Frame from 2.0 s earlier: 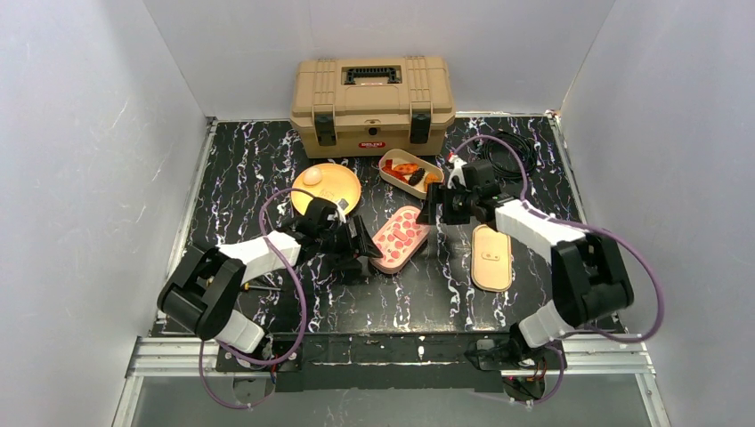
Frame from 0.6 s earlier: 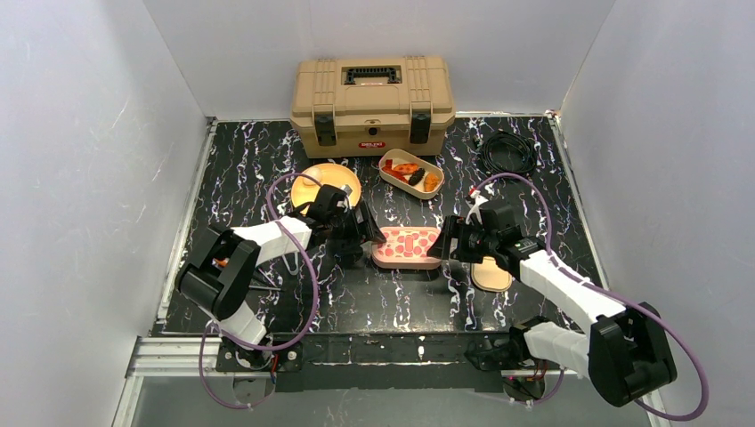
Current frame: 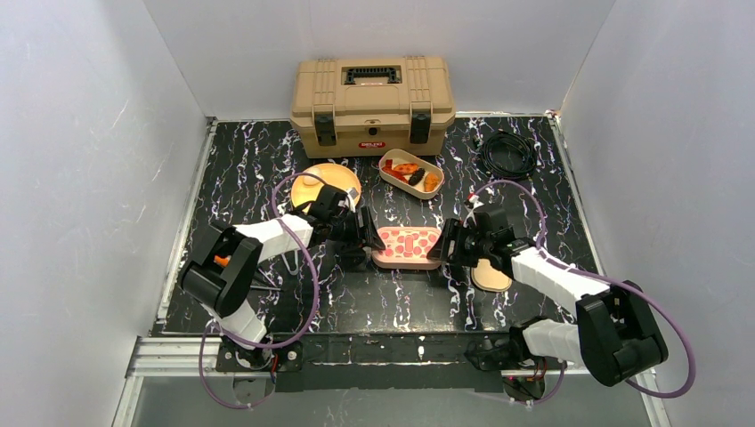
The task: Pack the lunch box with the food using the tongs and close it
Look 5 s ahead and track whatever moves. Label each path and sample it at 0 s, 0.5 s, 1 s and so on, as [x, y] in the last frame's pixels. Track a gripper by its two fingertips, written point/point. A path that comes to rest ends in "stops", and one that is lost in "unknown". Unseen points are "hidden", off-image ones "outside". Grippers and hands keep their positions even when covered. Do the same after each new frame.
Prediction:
pink lunch box with patterned lid: [407, 248] [407, 248] [407, 248] [408, 248] [407, 249] [400, 251] [393, 253] [383, 256] [358, 260] [348, 262] [348, 262]
robot's left gripper: [366, 253]/[384, 247] [370, 251]/[384, 247] [372, 249]/[385, 246] [367, 232]/[388, 231] [370, 242]/[387, 240] [374, 242]/[385, 240] [362, 239]/[384, 240] [322, 200]/[354, 202] [310, 197]/[343, 196] stops
robot's right gripper: [428, 254]/[447, 259] [429, 256]/[443, 260] [429, 257]/[442, 262] [442, 238]/[464, 244] [437, 238]/[453, 244] [436, 242]/[446, 246] [435, 251]/[443, 255] [409, 253]/[416, 257] [380, 251]/[394, 254] [425, 197]/[443, 204] [427, 184]/[443, 191]

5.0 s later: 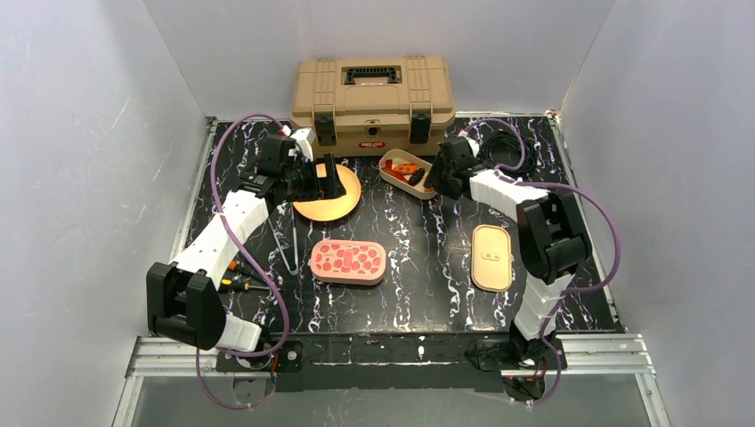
pink lunch box with patterned lid: [348, 262] [348, 262] [348, 262] [348, 262] [343, 262] [332, 262] stops
beige lunch box with food: [410, 173] [425, 200] [439, 228] [433, 253] [419, 259] [409, 259] stops
yellow patterned lid: [492, 258] [492, 258] [492, 258] [492, 258] [492, 258] [492, 258] [492, 258] [492, 258] [492, 258] [474, 234] [437, 229]
robot's left gripper: [314, 194]/[345, 190] [312, 193]/[343, 190] [314, 194]/[345, 190] [316, 194]/[346, 189] [317, 196]/[347, 191] [317, 196]/[347, 191] [318, 197]/[348, 192] [320, 197]/[349, 192] [325, 197]/[353, 192] [352, 200]/[374, 196] [383, 222]/[399, 214]
robot's right gripper: [427, 184]/[442, 191] [447, 197]/[447, 197] [477, 232]/[477, 232] [470, 258]/[470, 258] [455, 264]/[455, 264] [440, 263]/[440, 263] [448, 249]/[474, 257] [474, 260]/[488, 264] [472, 265]/[477, 267] [460, 245]/[460, 245] [427, 243]/[427, 243]

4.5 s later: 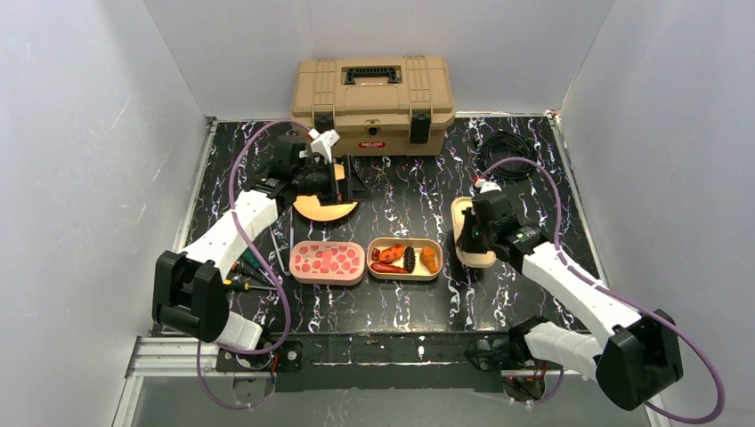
yellow patterned lid: [473, 232] [434, 228] [413, 227] [403, 219] [399, 212] [399, 211] [400, 211] [405, 204] [387, 224] [377, 237] [376, 238]
robot's left gripper: [354, 201]/[376, 197] [383, 222]/[399, 214] [391, 226]/[395, 223] [388, 221]/[389, 220] [378, 214]/[380, 212] [379, 215]/[380, 213] [374, 219]/[385, 201] [347, 188]/[362, 189] [345, 210]/[356, 222] [356, 230]/[355, 232] [362, 229]/[362, 229]
robot's right gripper: [459, 242]/[459, 242] [425, 244]/[425, 244] [405, 242]/[405, 242] [402, 244]/[413, 234] [394, 255]/[411, 229] [408, 252]/[420, 231] [422, 232]/[424, 229] [431, 222]/[434, 220] [406, 250]/[407, 249] [407, 257]/[407, 256] [406, 249]/[417, 237]

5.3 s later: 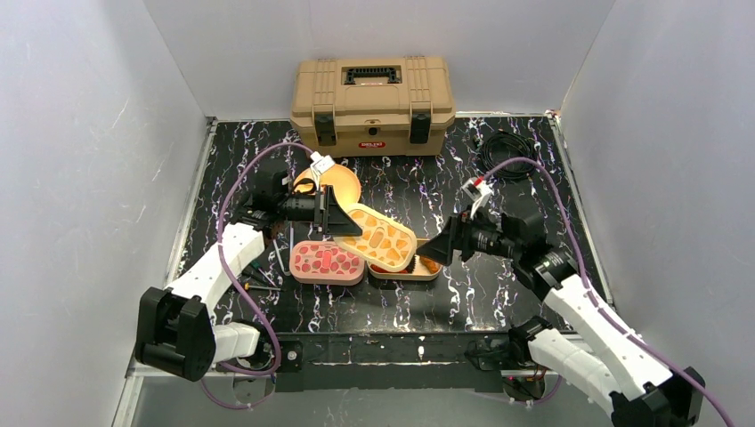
yellow patterned lid: [375, 237] [376, 234] [387, 225] [394, 226] [404, 239] [404, 251] stops
robot's left gripper: [362, 230]/[363, 231] [362, 229]/[363, 228] [372, 223]/[373, 222] [372, 227]/[375, 223] [343, 248]/[359, 236] [343, 259]/[369, 256] [349, 260]/[379, 261] [355, 259]/[384, 259] [354, 255]/[384, 258] [353, 255]/[383, 259] [346, 255]/[377, 261]
robot's right gripper: [416, 249]/[432, 240] [417, 246]/[427, 246] [418, 239]/[421, 242] [422, 232]/[422, 233] [429, 244]/[430, 244] [429, 251]/[431, 252] [427, 249]/[428, 250] [426, 248]/[428, 249] [427, 251]/[428, 252] [427, 255]/[439, 262] [436, 255]/[448, 259]

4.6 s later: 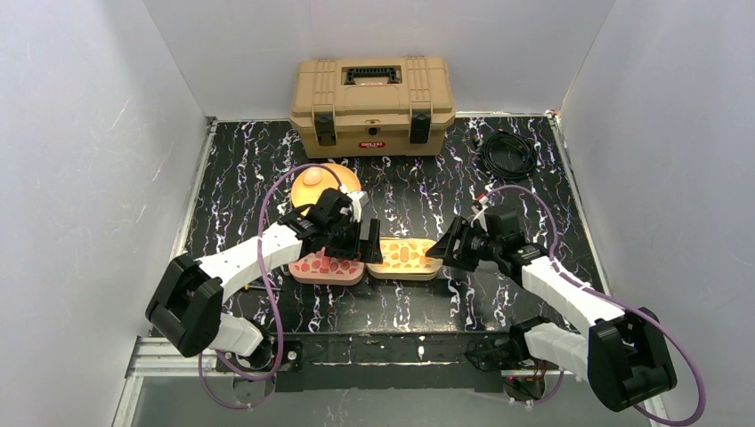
robot's left gripper: [351, 255]/[381, 260] [347, 253]/[378, 260] [358, 244]/[388, 252] [361, 243]/[390, 252] [366, 246]/[390, 255] [376, 248]/[399, 255] [365, 256]/[394, 264] [366, 258]/[394, 265] [368, 264]/[396, 270] [369, 267]/[396, 274] [369, 269]/[391, 275]
robot's right gripper: [427, 252]/[441, 260] [436, 257]/[446, 260] [438, 264]/[444, 267] [436, 265]/[440, 267] [437, 262]/[443, 266] [440, 260]/[449, 265] [442, 272]/[461, 279] [436, 284]/[455, 288] [433, 276]/[452, 281] [434, 271]/[454, 277] [434, 265]/[454, 271]

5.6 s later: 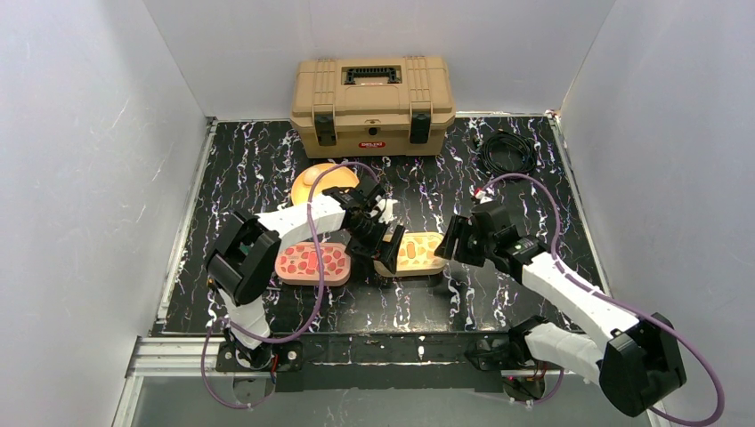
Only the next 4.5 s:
robot's left gripper: [369, 264]/[395, 271] [370, 252]/[396, 256] [369, 256]/[392, 257] [369, 257]/[388, 257] [370, 256]/[391, 260] [360, 232]/[390, 243] [289, 265]/[323, 259] [287, 270]/[321, 261] [289, 266]/[322, 256] [262, 225]/[299, 222]
robot's right gripper: [436, 252]/[455, 256] [437, 250]/[449, 253] [432, 250]/[443, 252] [433, 252]/[443, 255] [435, 253]/[448, 256] [444, 253]/[466, 257] [446, 249]/[470, 252] [446, 255]/[469, 257] [445, 255]/[472, 257] [468, 232]/[502, 236]

